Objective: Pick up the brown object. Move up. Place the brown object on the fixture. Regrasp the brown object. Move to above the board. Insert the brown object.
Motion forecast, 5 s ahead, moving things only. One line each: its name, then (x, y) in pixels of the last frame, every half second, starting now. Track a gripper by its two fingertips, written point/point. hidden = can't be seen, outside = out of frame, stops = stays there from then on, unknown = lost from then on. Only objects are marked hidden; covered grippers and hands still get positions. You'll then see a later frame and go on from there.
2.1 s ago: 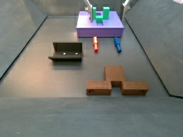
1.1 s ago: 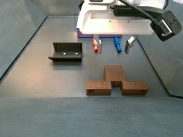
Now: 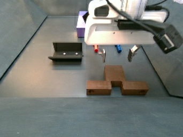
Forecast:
brown T-shaped block: (116, 81) (116, 81) (116, 81) (117, 81) (119, 81) (120, 80) (116, 80) (116, 76) (115, 64) (108, 54) (101, 44)
gripper: (103, 60)/(127, 60) (104, 64)/(128, 65) (102, 68)/(126, 69) (103, 71)/(127, 71) (110, 71)/(120, 72) (111, 71)/(121, 71) (108, 70)/(119, 71) (106, 69)/(116, 70) (108, 58)/(120, 58) (105, 47)/(117, 48) (97, 32)/(108, 32)

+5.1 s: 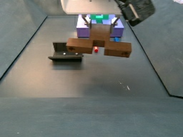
brown T-shaped block: (99, 41) (94, 38) (85, 35) (78, 35) (78, 38) (74, 41) (69, 41) (68, 44) (68, 47) (69, 47) (70, 47)
gripper: (95, 31)/(106, 32) (91, 26)/(101, 28) (83, 22)/(93, 24) (75, 20)/(86, 23) (76, 22)/(87, 25) (72, 26)/(82, 29) (65, 27)/(75, 29) (65, 32)/(74, 34) (65, 33)/(74, 34) (59, 31)/(79, 34) (55, 21)/(77, 24)

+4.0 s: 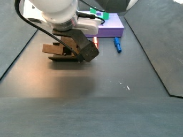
gripper: (65, 33)/(74, 34) (59, 31)/(79, 34) (55, 21)/(77, 24) (51, 13)/(74, 17) (48, 8)/(72, 11) (47, 5)/(73, 9) (45, 6)/(72, 12) (44, 8)/(72, 14) (47, 12)/(74, 17) (51, 18)/(75, 22) (56, 21)/(79, 24)

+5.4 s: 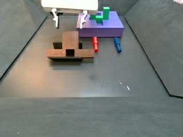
brown T-shaped block: (70, 47) (70, 47) (72, 46) (73, 46) (72, 46) (72, 46) (74, 43) (71, 23) (69, 2) hidden hidden
gripper: (57, 28)/(80, 29) (60, 33)/(81, 34) (61, 38)/(82, 39) (63, 41)/(83, 41) (68, 41)/(77, 41) (68, 40)/(77, 41) (69, 39)/(79, 39) (66, 18)/(77, 19) outside outside outside

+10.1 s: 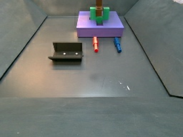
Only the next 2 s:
brown T-shaped block: (99, 6) (99, 9) (100, 10) (101, 13) (99, 14)
gripper: outside outside/(99, 0) outside/(101, 2) (101, 4)/(101, 6) (99, 5)/(100, 7)

